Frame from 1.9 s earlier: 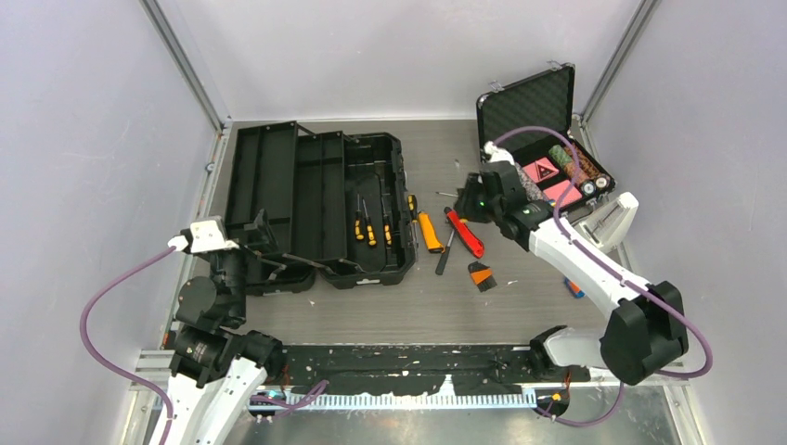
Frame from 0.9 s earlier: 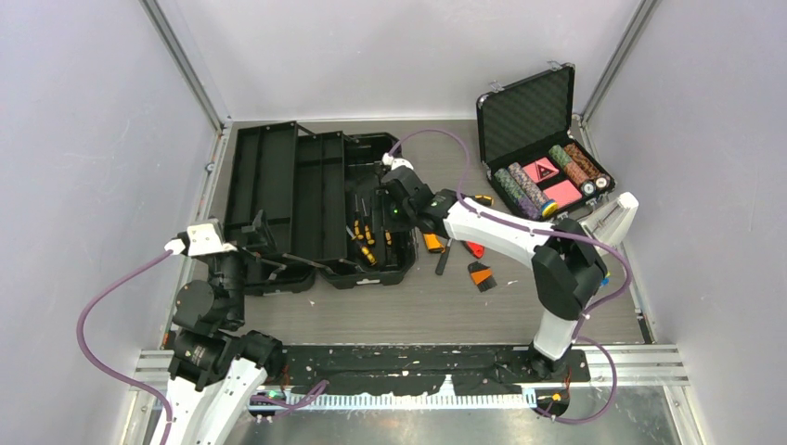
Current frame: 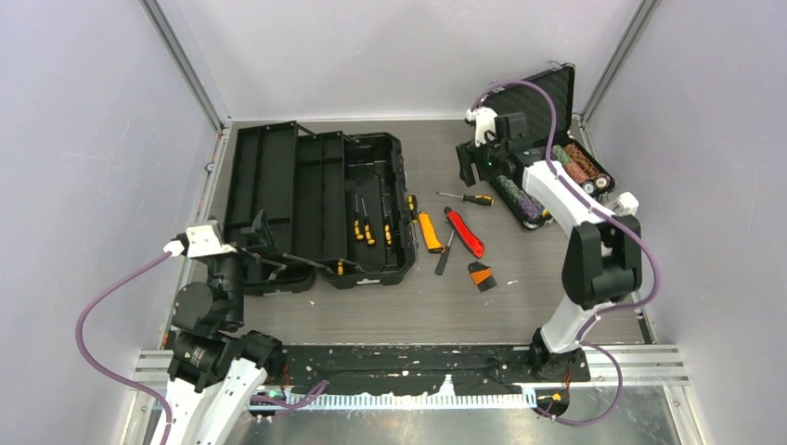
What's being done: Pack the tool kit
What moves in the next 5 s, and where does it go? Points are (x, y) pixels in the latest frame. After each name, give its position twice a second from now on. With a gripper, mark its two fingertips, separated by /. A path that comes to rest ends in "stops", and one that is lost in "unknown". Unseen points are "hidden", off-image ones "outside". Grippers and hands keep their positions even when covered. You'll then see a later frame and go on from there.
black cantilever toolbox: (320, 207) (320, 207) (320, 207) (320, 207) (320, 207) (320, 207) (320, 207) (320, 207) (309, 207) (301, 209) (300, 209)
black and yellow screwdriver: (341, 256) (341, 256) (341, 256) (341, 256) (341, 256) (341, 256) (341, 256) (341, 256) (331, 258) (324, 260) (323, 261)
black and yellow screwdriver: (466, 198) (466, 198) (467, 197) (450, 182) (411, 177) (361, 198) (352, 229) (348, 243) (338, 245) (331, 247) (331, 247)
robot's right gripper: (462, 177)/(486, 166) (475, 205)/(491, 192) (476, 210)/(483, 204) (471, 188)/(479, 185) (400, 188)/(409, 186) (364, 217)/(373, 216) (367, 211)/(386, 207) (393, 203)/(414, 201) (381, 214)/(400, 213) (387, 206)/(406, 204) (409, 198)/(426, 197)

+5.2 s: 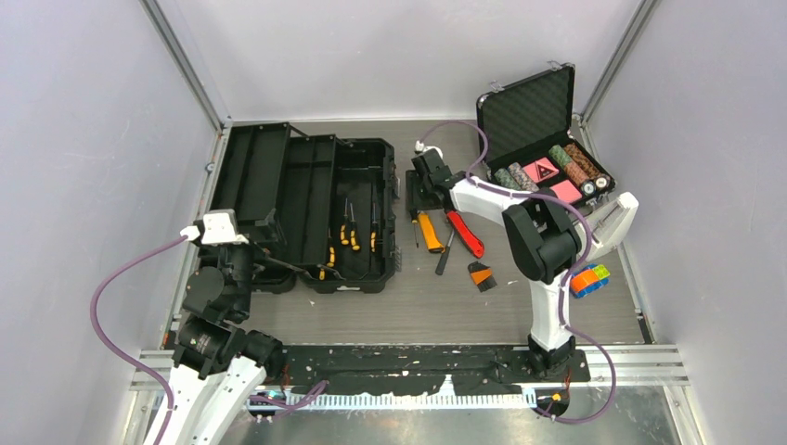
black and yellow screwdriver: (414, 218) (410, 218) (420, 206) hidden hidden hidden hidden hidden (368, 251) (368, 251) (382, 248)
robot's right gripper: (408, 205)/(424, 205) (409, 207)/(416, 206) (418, 199)/(427, 197) (395, 192)/(400, 183) (367, 224)/(363, 215) (357, 240)/(349, 235) (359, 243)/(339, 232) (353, 236)/(337, 210) (353, 178)/(380, 151) (369, 197)/(401, 185) (392, 194)/(408, 191)

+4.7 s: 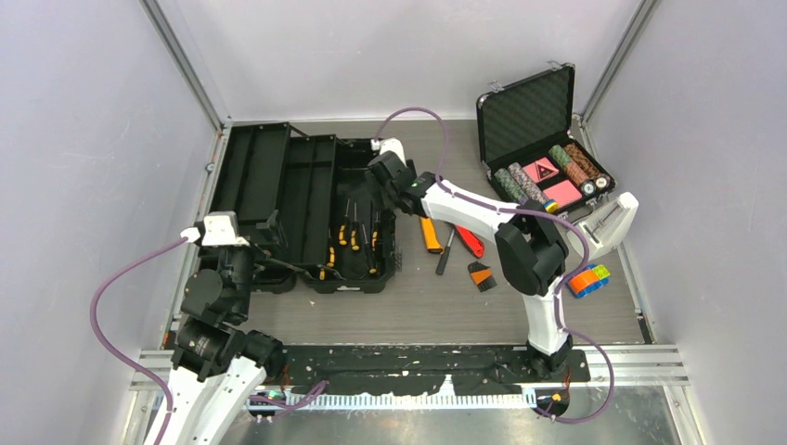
black cantilever toolbox: (300, 209) (330, 208) stops
black and yellow screwdriver: (323, 261) (351, 258) (355, 259) stops
black and yellow screwdriver: (331, 247) (359, 245) (363, 245) stops
black and yellow screwdriver: (368, 251) (396, 246) stops
red utility knife: (465, 232) (465, 232) (465, 232) (465, 232) (463, 233) (464, 228) (467, 217) (463, 209) (450, 208) (440, 208) (414, 197)
robot's left gripper: (232, 211)/(276, 209) (233, 211)/(277, 209) (233, 211)/(277, 209) (233, 211)/(277, 209) (233, 211)/(277, 209) (233, 211)/(278, 209) (276, 186)/(316, 192) (363, 201)/(393, 207) (413, 217)/(439, 227) (427, 214)/(444, 222) (421, 217)/(426, 220)
robot's right gripper: (382, 199)/(407, 192) (409, 193)/(425, 189) (429, 170)/(460, 165) (463, 221)/(489, 222) (451, 227)/(469, 227) (452, 231)/(462, 230) (459, 213)/(470, 213) (457, 203)/(467, 205) (443, 200)/(450, 203) (431, 198)/(436, 201) (425, 199)/(437, 204)

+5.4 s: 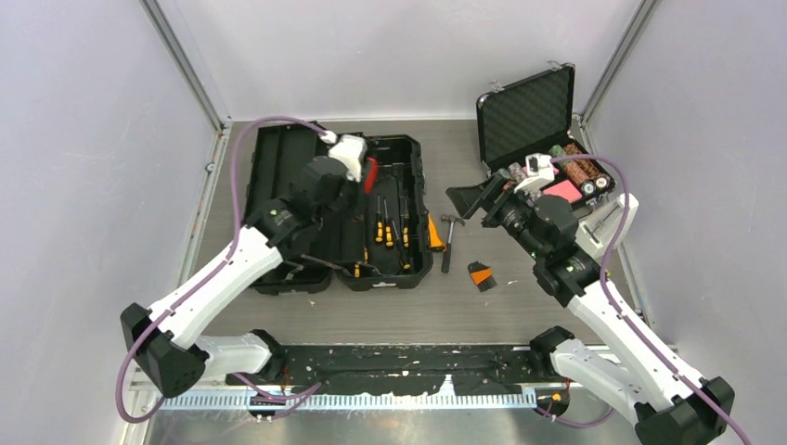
red utility knife: (369, 173) hidden hidden hidden (283, 155) (284, 155) (289, 155) (301, 152) hidden hidden (320, 155)
robot's left gripper: (357, 195)/(364, 197) (280, 156)/(287, 157) (282, 153)/(288, 155) (271, 157)/(296, 165) (272, 153)/(303, 157) (279, 160)/(309, 160) (284, 159)/(298, 159) (300, 159)/(305, 160) (312, 161)/(321, 164) (318, 161)/(329, 164) (316, 157)/(327, 158)
robot's right gripper: (449, 190)/(474, 194) (464, 203)/(496, 207) (470, 209)/(503, 213) (466, 213)/(499, 217) (457, 221)/(489, 223) stops

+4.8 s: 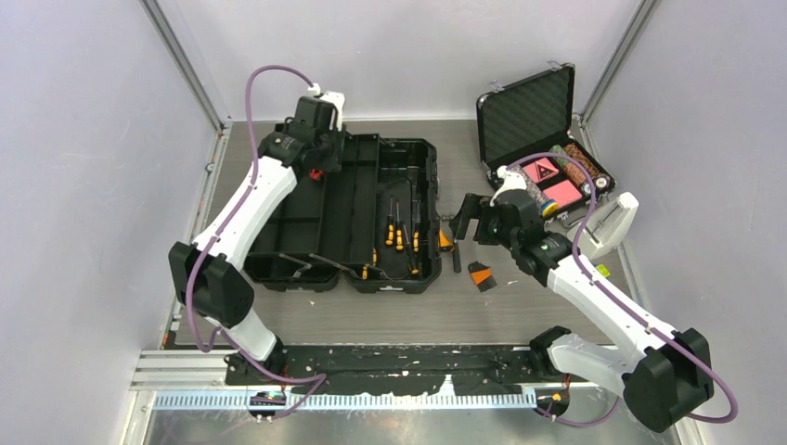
black cantilever toolbox: (347, 209) (347, 209) (344, 208) (328, 206) stops
black and yellow screwdriver: (366, 262) (366, 262) (364, 261) (349, 257) stops
black and yellow screwdriver: (374, 248) (374, 248) (371, 248) (356, 243) stops
black and yellow screwdriver: (411, 251) (411, 251) (408, 250) (393, 246) stops
red utility knife: (320, 155) (320, 155) (317, 155) (300, 153) stops
yellow utility knife: (440, 231) (440, 231) (440, 231) (437, 230) (437, 230) (438, 230) (449, 231) (450, 232) (451, 233) (457, 210) (455, 204)
robot's left gripper: (324, 158)/(336, 160) (298, 167)/(324, 167) (258, 187)/(299, 184) (249, 192)/(291, 188) (248, 191)/(290, 188) (257, 188)/(298, 187) (260, 188)/(301, 188) (269, 188)/(309, 188) (296, 191)/(333, 193) (356, 195)/(386, 205) (417, 204)/(439, 218)
robot's right gripper: (452, 224)/(484, 226) (449, 230)/(477, 231) (436, 230)/(459, 228) (423, 224)/(443, 219) (424, 222)/(439, 217) (425, 227)/(439, 223) (444, 227)/(458, 225) (440, 227)/(453, 225) (441, 232)/(452, 231) (451, 194)/(462, 194) (451, 189)/(459, 189)

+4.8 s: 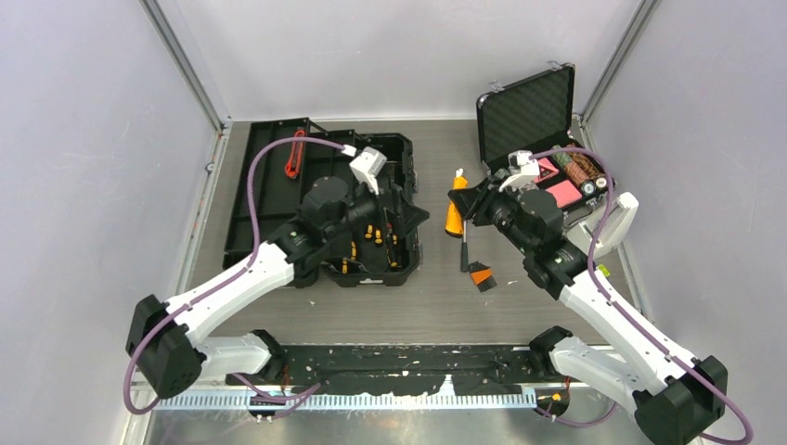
yellow utility knife: (456, 204) (452, 203) (447, 203) hidden hidden hidden (275, 181) stops
robot's left gripper: (402, 198)/(428, 212) (433, 212)/(450, 225) (441, 218)/(443, 220) (347, 186)/(350, 187) (267, 171)/(270, 172) (272, 187)/(275, 188) (267, 194)/(271, 195) (271, 190)/(294, 196) (254, 198)/(298, 201) (245, 205)/(288, 205) (246, 203)/(290, 204)
robot's right gripper: (452, 192)/(461, 192) (448, 189)/(455, 189) (446, 191)/(454, 191) (459, 193)/(483, 193) (478, 200)/(508, 201) (486, 204)/(517, 206) (483, 206)/(515, 208) (480, 208)/(513, 210) (463, 214)/(494, 215) (458, 235)/(470, 235) (459, 229)/(462, 229)

